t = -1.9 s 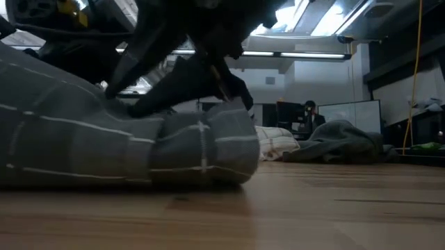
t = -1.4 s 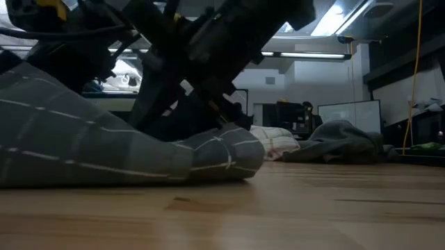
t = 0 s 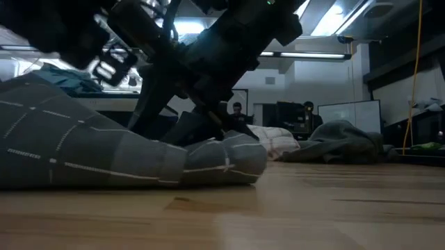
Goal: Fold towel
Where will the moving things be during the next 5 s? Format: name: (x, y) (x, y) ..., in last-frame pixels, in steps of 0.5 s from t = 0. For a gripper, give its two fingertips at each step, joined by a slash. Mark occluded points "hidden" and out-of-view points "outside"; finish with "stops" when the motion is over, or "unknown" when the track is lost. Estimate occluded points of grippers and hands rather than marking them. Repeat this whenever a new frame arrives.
gray checked towel: (113, 144) (113, 149) (108, 146) (111, 146) (120, 152) (158, 157) (285, 152) (305, 152) (330, 154) (354, 156) (369, 157)
left gripper: (49, 53)/(78, 68) (31, 149)/(59, 146) (26, 146)/(52, 142) (29, 145)/(53, 142) (34, 142)/(55, 140) (41, 127)/(55, 126) (54, 88)/(60, 86) (57, 91)/(64, 90) stops
right gripper: (126, 137)/(154, 150) (129, 128)/(159, 142) (142, 100)/(164, 113) (126, 79)/(147, 97) (132, 108)/(154, 125) (189, 157)/(207, 164) (325, 156)/(331, 152) (373, 124)/(379, 123) (395, 131)/(402, 130) (418, 138)/(425, 136) (431, 142)/(439, 140)

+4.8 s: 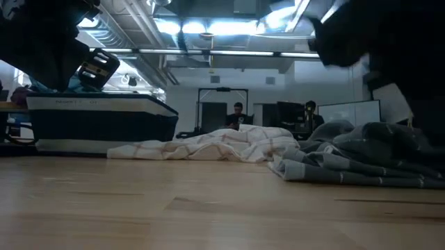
left gripper: (58, 92)/(65, 90) outside outside outside (125, 49)/(130, 49) (126, 49)/(131, 49) (128, 49)/(133, 50) (147, 53)/(151, 57) (237, 74)/(233, 90) (297, 98)/(288, 118) (338, 124)/(323, 144)
right gripper: (431, 142)/(439, 140) outside outside outside (282, 89)/(298, 94) (288, 97)/(301, 101) (296, 112)/(305, 112) (312, 115)/(317, 112) (354, 73)/(361, 70) (376, 55)/(385, 53) (386, 54)/(395, 51)

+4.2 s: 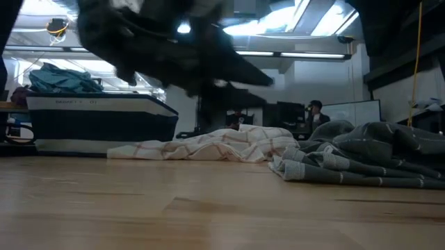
gray checked towel: (369, 157) (369, 157) (369, 157) (369, 157) (360, 157) (342, 156) (333, 155) (306, 145) (271, 136) (254, 131) (259, 128)
left gripper: (273, 83)/(266, 103) (313, 109)/(302, 129) (340, 121)/(325, 143) (340, 119)/(327, 142) (336, 125)/(322, 145) (332, 129)/(318, 144) (323, 130)/(317, 136) (311, 110)/(306, 114) (288, 97)/(282, 101) (270, 92)/(263, 94) (275, 80)/(268, 83)
right gripper: (371, 56)/(379, 53) (380, 55)/(389, 52) (386, 53)/(395, 51) (396, 88)/(410, 88) (400, 145)/(422, 147) (380, 148)/(402, 150) (369, 147)/(387, 149) (343, 125)/(355, 126) (324, 107)/(331, 109) (298, 88)/(305, 92) (264, 77)/(271, 82)

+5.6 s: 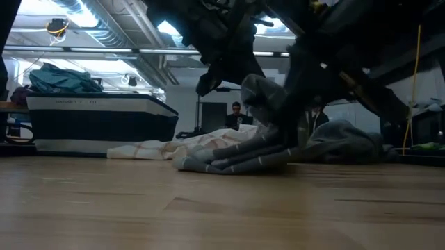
gray checked towel: (252, 132) (243, 130) (245, 132) (246, 134) (244, 137) (228, 144) (222, 143) (214, 142) (202, 142) (202, 146) (209, 151)
left gripper: (268, 87)/(261, 90) (275, 86)/(267, 90) (259, 93)/(251, 97) (242, 100)/(235, 104) (221, 112)/(214, 115) (179, 139)/(171, 142) (184, 127)/(176, 128) (186, 116)/(179, 117) (177, 113)/(172, 113) (186, 119)/(180, 119) (207, 130)/(198, 131)
right gripper: (273, 119)/(280, 126) (271, 118)/(277, 124) (279, 127)/(286, 133) (288, 135)/(294, 142) (290, 135)/(296, 141) (272, 97)/(277, 101) (251, 130)/(263, 136) (235, 159)/(251, 166) (235, 167)/(246, 171) (219, 152)/(228, 156) (193, 120)/(202, 128)

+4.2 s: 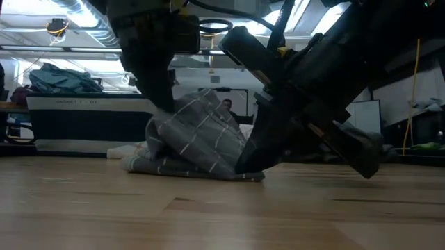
gray checked towel: (197, 142) (205, 148) (213, 154) (219, 158) (222, 158) (224, 158) (309, 156) (428, 156) (428, 156) (426, 156) (430, 155)
left gripper: (174, 112)/(169, 112) (194, 123)/(187, 124) (215, 135)/(205, 136) (232, 144)/(219, 146) outside outside outside outside outside outside outside
right gripper: (235, 171)/(243, 173) (209, 139)/(218, 145) (182, 107)/(192, 116) (165, 86)/(175, 97) (186, 104)/(194, 112) (207, 123)/(213, 128) (301, 140)/(310, 143) (428, 142)/(439, 146) (439, 104)/(444, 108) (438, 161)/(444, 163) (402, 123)/(409, 126)

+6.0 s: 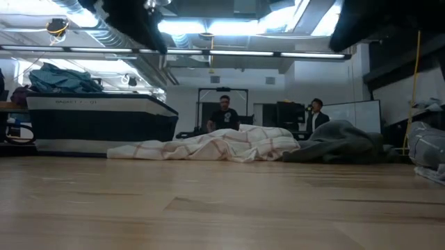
left gripper: (166, 54)/(156, 51) (168, 67)/(157, 66) (168, 68)/(156, 67) (168, 68)/(156, 67) (142, 81)/(128, 81) (143, 80)/(129, 80) (144, 80)/(130, 80) (143, 80)/(129, 80) (140, 82)/(126, 81) (137, 83)/(124, 82) (135, 84)/(122, 82)
right gripper: (330, 47)/(337, 52) (268, 89)/(275, 92) (256, 132)/(261, 134) (245, 138)/(251, 141) (243, 140)/(248, 142) (240, 153)/(245, 156) (238, 162)/(243, 164) (240, 153)/(245, 155) (247, 133)/(252, 134) (253, 112)/(258, 112) (257, 99)/(262, 99)

